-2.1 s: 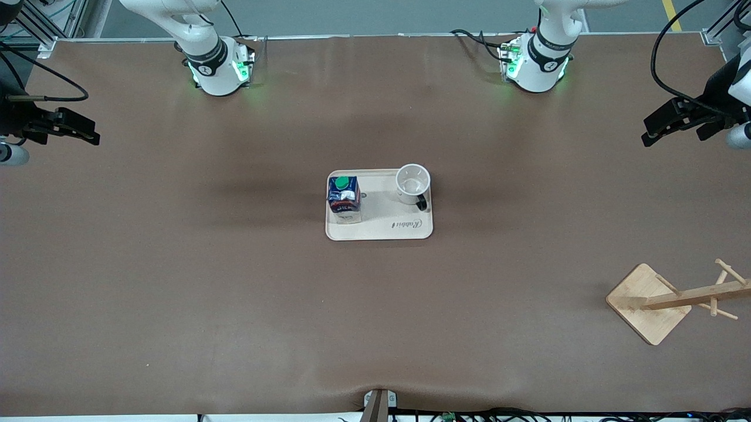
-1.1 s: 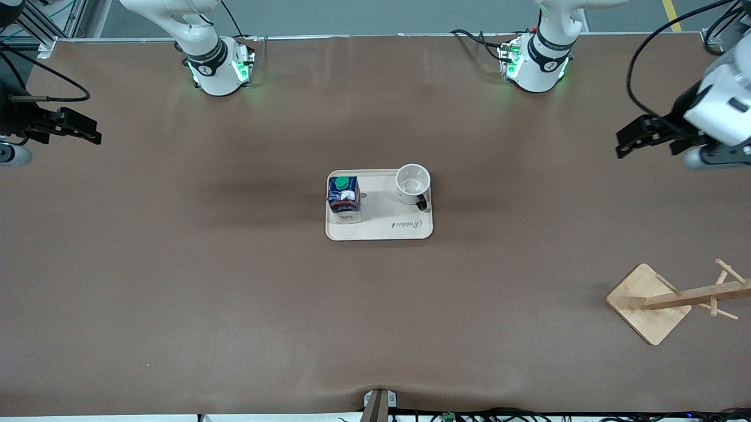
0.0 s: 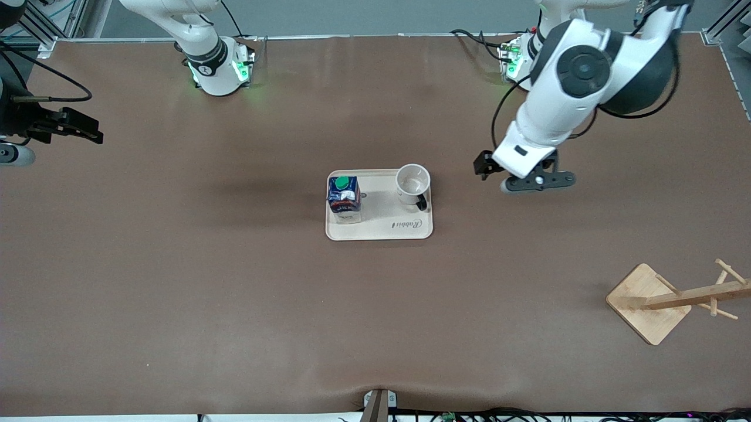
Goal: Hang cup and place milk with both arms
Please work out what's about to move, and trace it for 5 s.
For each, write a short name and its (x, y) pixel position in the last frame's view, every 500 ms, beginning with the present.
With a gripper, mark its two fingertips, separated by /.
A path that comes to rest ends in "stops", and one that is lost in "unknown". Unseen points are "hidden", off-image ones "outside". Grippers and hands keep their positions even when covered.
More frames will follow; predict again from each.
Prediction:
white smiley mug: (413, 185) (413, 185) (413, 185) (412, 186) (411, 186) (423, 192) (445, 199) (501, 202) (570, 204) (639, 206) (673, 216)
robot's left gripper: (484, 176)/(522, 172) (450, 175)/(483, 171) (425, 181)/(450, 176) (413, 181)/(433, 176) (418, 183)/(427, 180) (420, 187)/(422, 186) (448, 192)/(450, 192) (528, 199)/(530, 199) (596, 206)/(599, 206) (663, 208)/(666, 208) (711, 213)/(714, 214)
robot's right gripper: (53, 139)/(100, 139) (53, 139)/(101, 139) (55, 141)/(103, 141) (60, 144)/(107, 144) (62, 148)/(109, 148) (66, 152)/(112, 152) (102, 154)/(146, 150) (177, 168)/(214, 170) (265, 169)/(300, 174) (304, 169)/(337, 175) (331, 177)/(363, 183)

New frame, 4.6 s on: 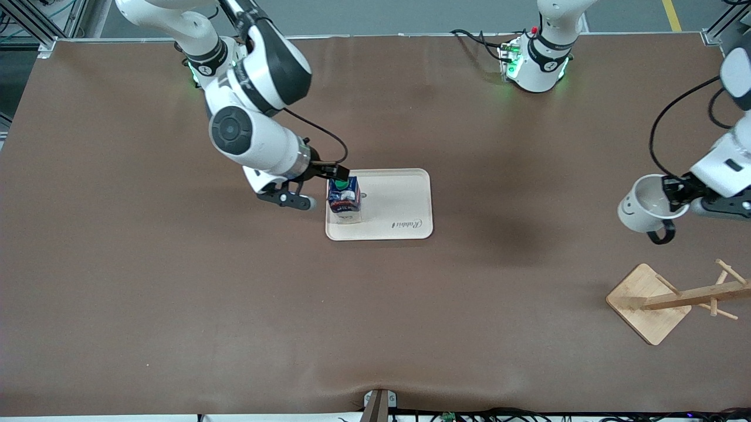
white smiley mug: (649, 206) (677, 217) (701, 227) (704, 231) (706, 234) (708, 238) (710, 242) (710, 250) (700, 282) (699, 282) (703, 271)
blue milk carton: (344, 198) (344, 199) (344, 200) (341, 201) (324, 199) (270, 191) (195, 200) (139, 216) (137, 219) (141, 222) (144, 220)
robot's left gripper: (673, 208)/(675, 208) (716, 216)/(719, 217) (725, 235)/(727, 236) (729, 238)/(732, 240) (728, 243)/(731, 244) (732, 247)/(735, 249) (736, 251)/(739, 252) (733, 252)/(740, 256) (723, 244)/outside (700, 216)/(748, 225) (692, 196)/(742, 197)
robot's right gripper: (310, 170)/(343, 177) (328, 180)/(360, 185) (320, 190)/(352, 195) (322, 193)/(348, 197) (318, 190)/(340, 195) (243, 183)/(267, 190) (171, 193)/(196, 200) (111, 215)/(137, 218) (110, 219)/(135, 221) (114, 219)/(137, 221) (118, 217)/(140, 220)

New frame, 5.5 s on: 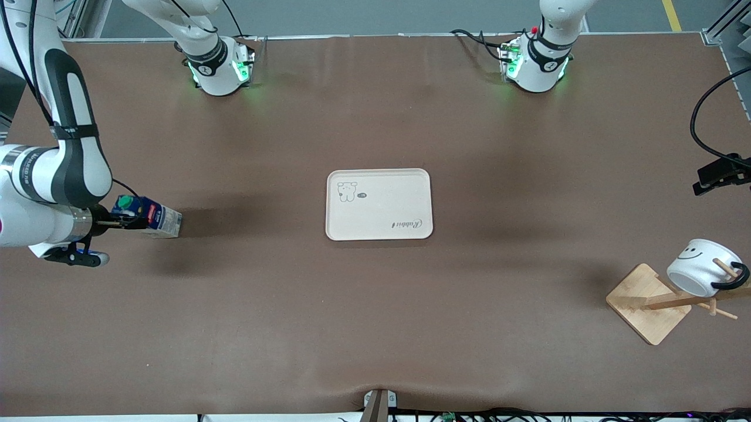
robot's left gripper: (697, 191)/(750, 192) (687, 171)/(742, 174) (656, 160)/(712, 161) (642, 148)/(698, 146) (640, 146)/(695, 144) (636, 141)/(689, 141) stops
robot's right gripper: (112, 216)/(144, 221) (112, 216)/(145, 221) (113, 216)/(146, 221) (119, 219)/(151, 224) (104, 228)/(138, 228) (98, 219)/(134, 217) (64, 200)/(106, 197) (43, 143)/(93, 139) (36, 126)/(86, 123) (27, 120)/(79, 118) (23, 120)/(74, 120)

